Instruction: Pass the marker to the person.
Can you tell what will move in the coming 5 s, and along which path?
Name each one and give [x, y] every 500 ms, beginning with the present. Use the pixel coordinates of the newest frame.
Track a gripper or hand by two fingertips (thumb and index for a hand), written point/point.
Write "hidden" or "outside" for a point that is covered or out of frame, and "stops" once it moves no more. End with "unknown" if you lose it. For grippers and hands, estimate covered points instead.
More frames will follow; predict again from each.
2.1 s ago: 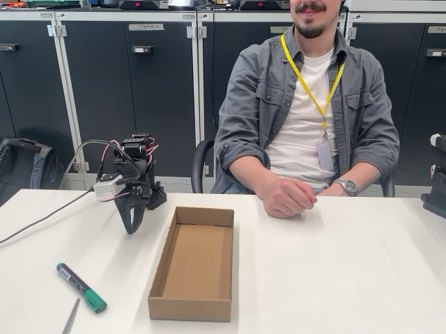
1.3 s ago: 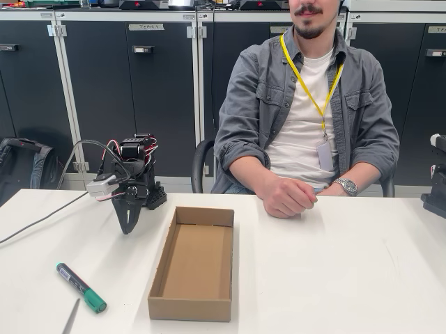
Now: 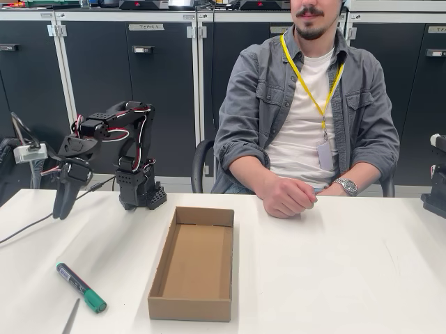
gripper: [53, 222]/[59, 224] [44, 257]/[46, 261] outside [60, 263]/[56, 270] [53, 261]/[29, 265] [39, 264]/[15, 269] [28, 267]/[9, 267] [12, 268]/[5, 262] [55, 260]/[36, 268] [71, 264]/[47, 277] [64, 269]/[40, 280]

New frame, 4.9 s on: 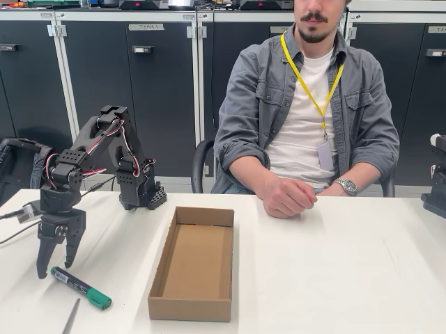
green-capped marker: [81, 287] [82, 287] [82, 288] [104, 278] [102, 270] [93, 247] [126, 225] [169, 204] [211, 185] [252, 165] [293, 146]
person's hand: [316, 200]/[311, 207] [316, 199]/[311, 205] [316, 200]/[311, 206] [316, 200]/[311, 206] [316, 200]/[311, 206] [314, 197]/[310, 204] [276, 168]/[323, 166] [258, 154]/[330, 149] [259, 154]/[331, 152] [260, 154]/[332, 156] [262, 159]/[335, 161]
gripper: [64, 269]/[40, 280] [71, 265]/[47, 278] [83, 263]/[60, 277] [84, 261]/[79, 265] [82, 260]/[76, 263] [54, 247]/[50, 248] [72, 213]/[76, 211] [162, 204]/[169, 200] [188, 160]/[194, 154] [235, 138]/[241, 132] [289, 123]/[293, 118]

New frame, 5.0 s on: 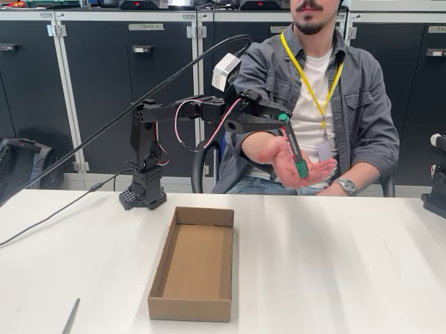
green-capped marker: [293, 146] [298, 148] [299, 148] [302, 147] [304, 147] [307, 147] [311, 145] [315, 143] stops
person's hand: [262, 159]/[335, 161] [293, 162]/[339, 161] [297, 164]/[339, 158] [299, 163]/[334, 162] [302, 163]/[328, 166] [304, 163]/[324, 169] [306, 162]/[326, 167] [308, 160]/[328, 166] stops
gripper: [289, 123]/[293, 118] [294, 128]/[297, 123] [294, 126]/[298, 120] [294, 125]/[306, 104] stops

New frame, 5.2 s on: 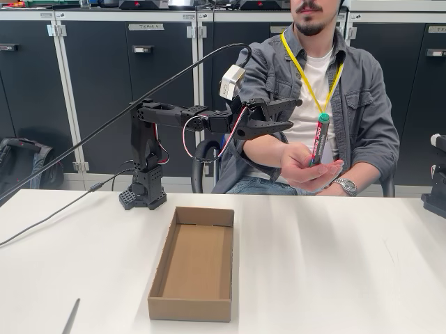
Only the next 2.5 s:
green-capped marker: [318, 145] [318, 144] [319, 145] [319, 153] [309, 196] [298, 211]
person's hand: [310, 161]/[327, 169] [309, 160]/[327, 168] [311, 159]/[328, 166] [320, 157]/[334, 167] [323, 191]/[332, 208] [312, 206]/[319, 223]

